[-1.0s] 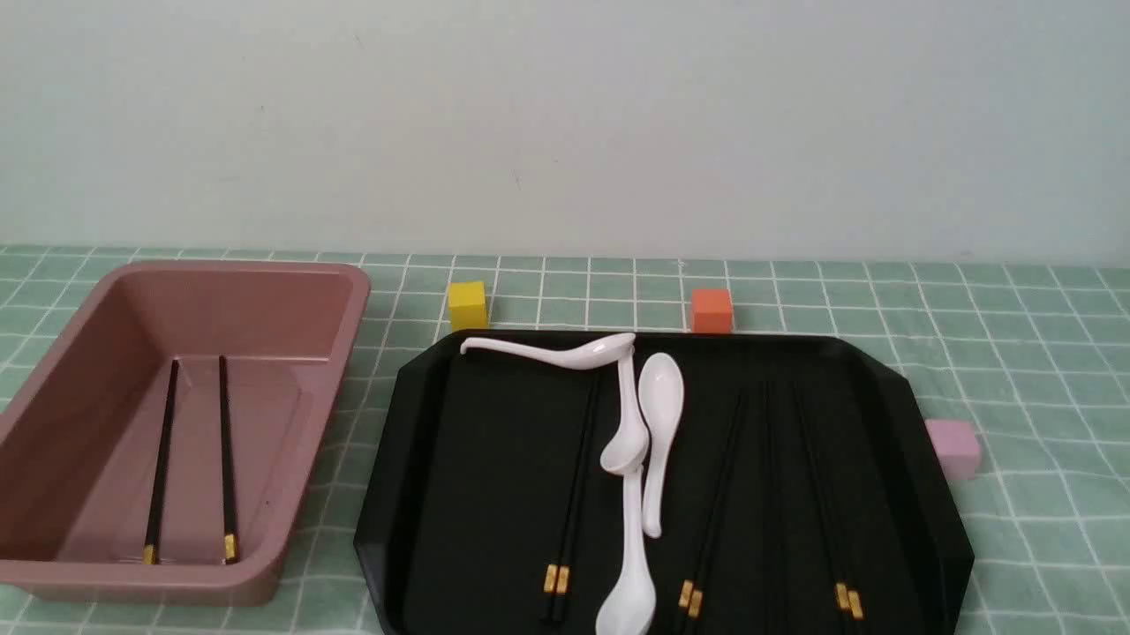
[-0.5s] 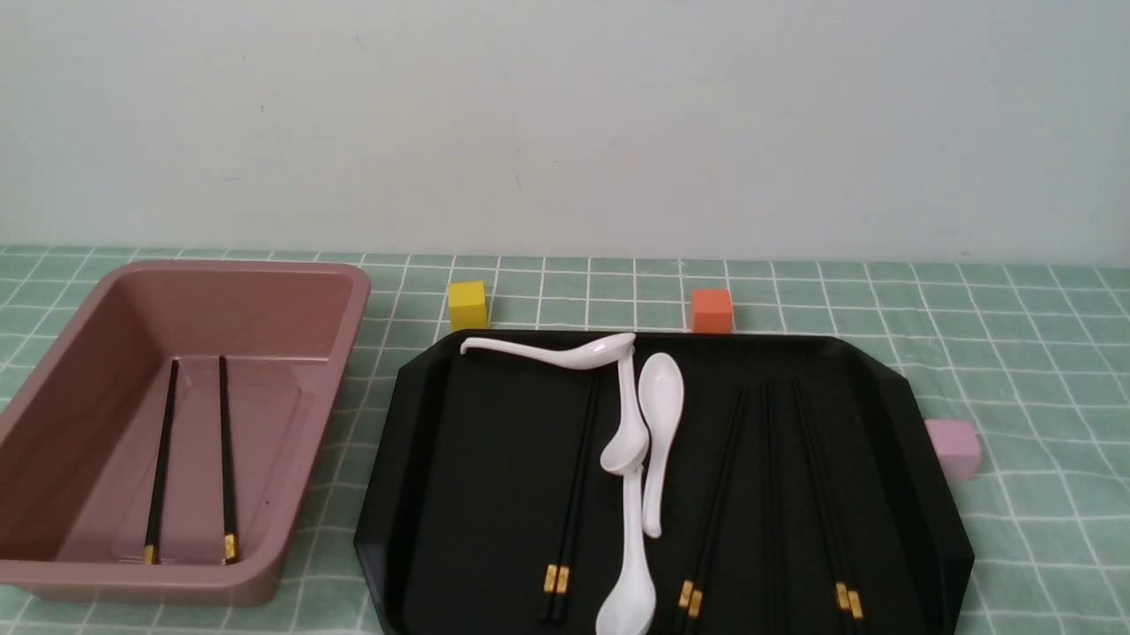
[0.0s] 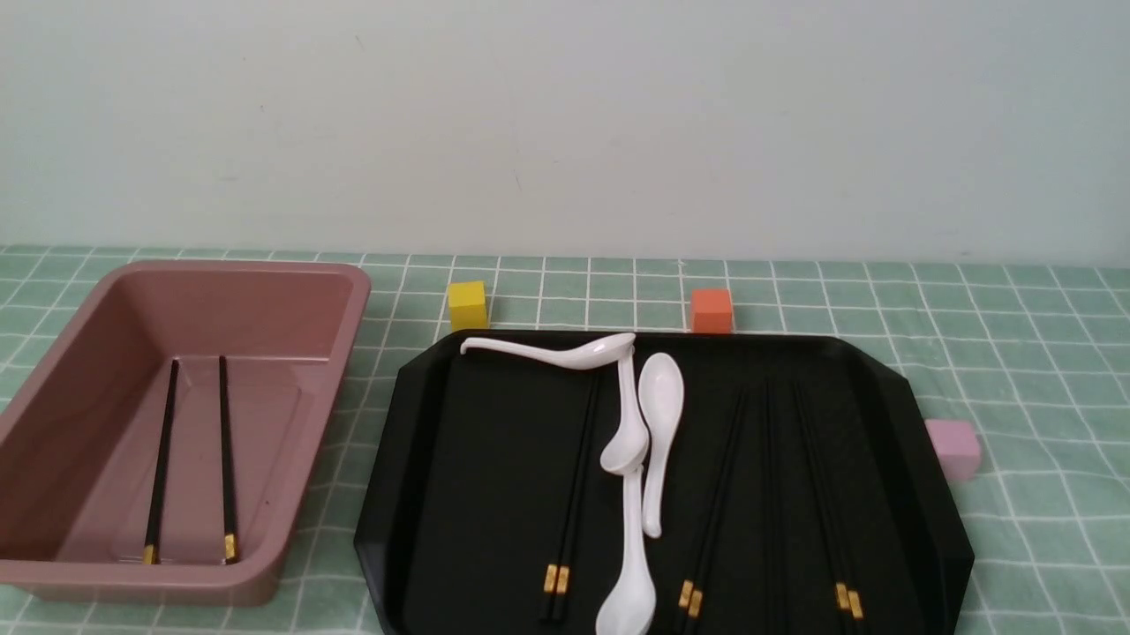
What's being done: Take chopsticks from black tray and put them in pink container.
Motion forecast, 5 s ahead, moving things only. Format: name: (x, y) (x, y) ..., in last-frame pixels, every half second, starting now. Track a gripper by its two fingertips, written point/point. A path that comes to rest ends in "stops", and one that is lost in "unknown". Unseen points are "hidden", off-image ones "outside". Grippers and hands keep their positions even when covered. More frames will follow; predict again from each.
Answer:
pair of black chopsticks with gold bands: (572, 499) (572, 499) (572, 499) (572, 499) (572, 499) (572, 499) (572, 499) (572, 499) (511, 483) (360, 444) (209, 405)
robot's left gripper: outside outside outside outside (203, 620)/(203, 620) (441, 571)/(445, 570) (538, 532)/(594, 532) (533, 539)/(586, 544) (536, 560)/(561, 563) (511, 550)/(532, 551) (189, 408)/(212, 403)

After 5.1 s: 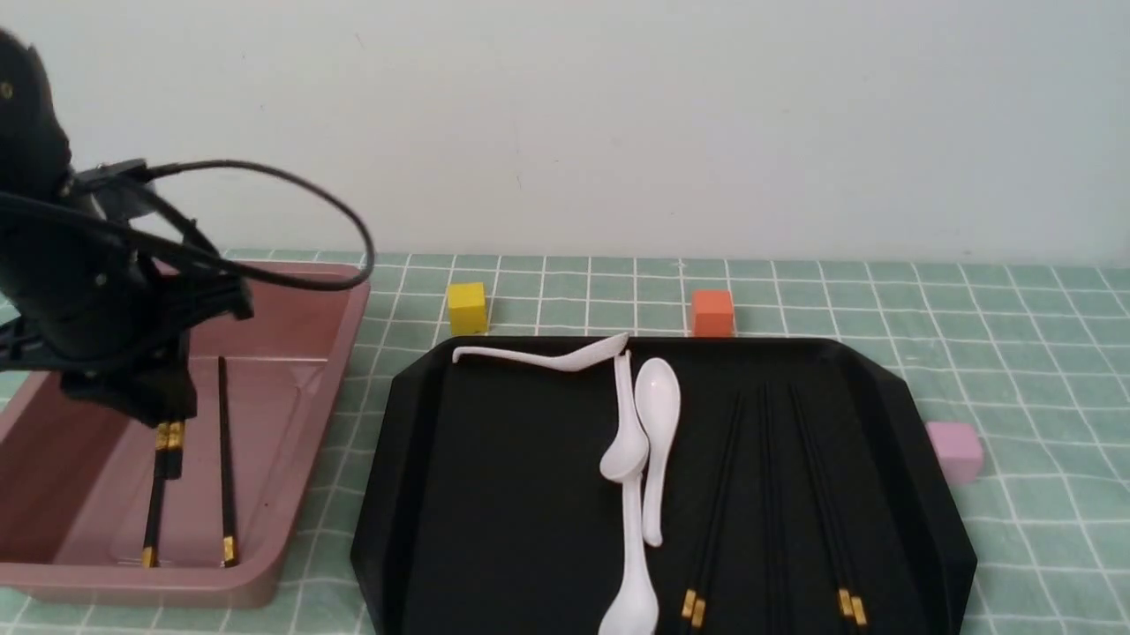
pair of black chopsticks with gold bands: (178, 397) (182, 440) (188, 456) (192, 469) stops
robot's left gripper: (165, 412)/(188, 406) (162, 446)/(199, 439) (121, 419)/(124, 418) outside (3, 622)/(3, 622) outside outside stops

